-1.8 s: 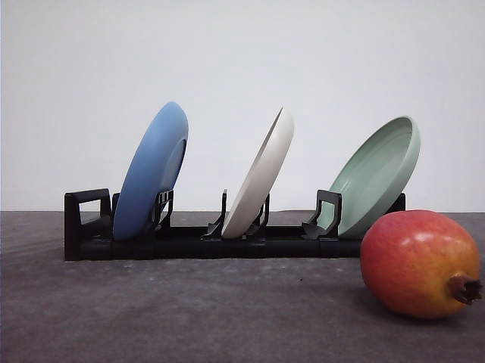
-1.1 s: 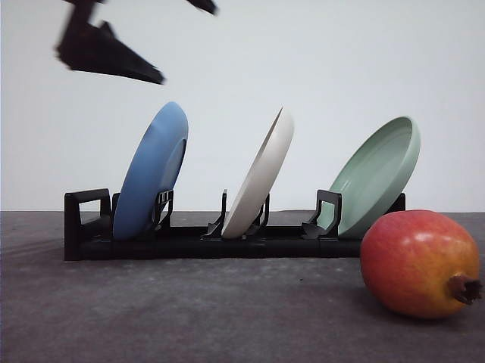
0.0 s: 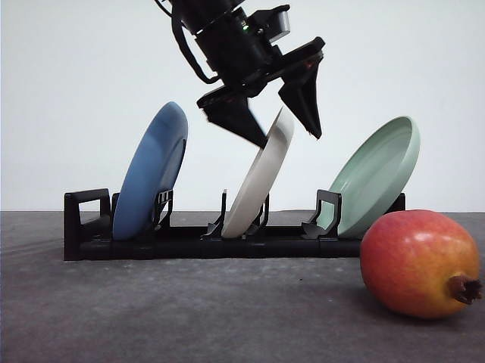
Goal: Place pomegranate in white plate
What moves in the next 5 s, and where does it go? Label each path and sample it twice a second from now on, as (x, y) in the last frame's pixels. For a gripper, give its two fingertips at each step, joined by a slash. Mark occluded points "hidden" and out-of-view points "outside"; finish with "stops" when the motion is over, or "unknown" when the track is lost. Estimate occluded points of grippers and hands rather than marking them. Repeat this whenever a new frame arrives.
white plate: (258, 173) (258, 172) (247, 83) (205, 43) (159, 165) (148, 267) (153, 298) (154, 304) stops
red pomegranate: (420, 264) (420, 264) (420, 264) (420, 264) (420, 264) (420, 264) (420, 264) (420, 264) (420, 264) (420, 264) (384, 203)
robot's left gripper: (299, 147)/(320, 142) (305, 141)/(305, 141) (314, 27)/(314, 27) outside (243, 128)/(244, 128) outside (207, 324)/outside (139, 134)/(205, 143) outside outside outside
robot's right gripper: outside outside outside outside outside outside outside outside (398, 117)/(459, 161) (383, 252)/(460, 271) (397, 257)/(449, 269)

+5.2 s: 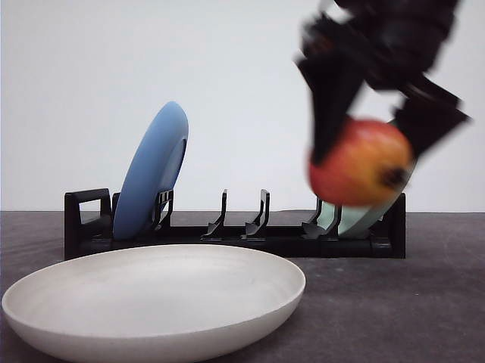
red pomegranate: (361, 162) (210, 203) (163, 257) (161, 261) stops
robot's right gripper: (327, 172)/(371, 187) (160, 201)/(213, 215) (99, 279)/(187, 287) (121, 169)/(205, 194) outside outside outside stops

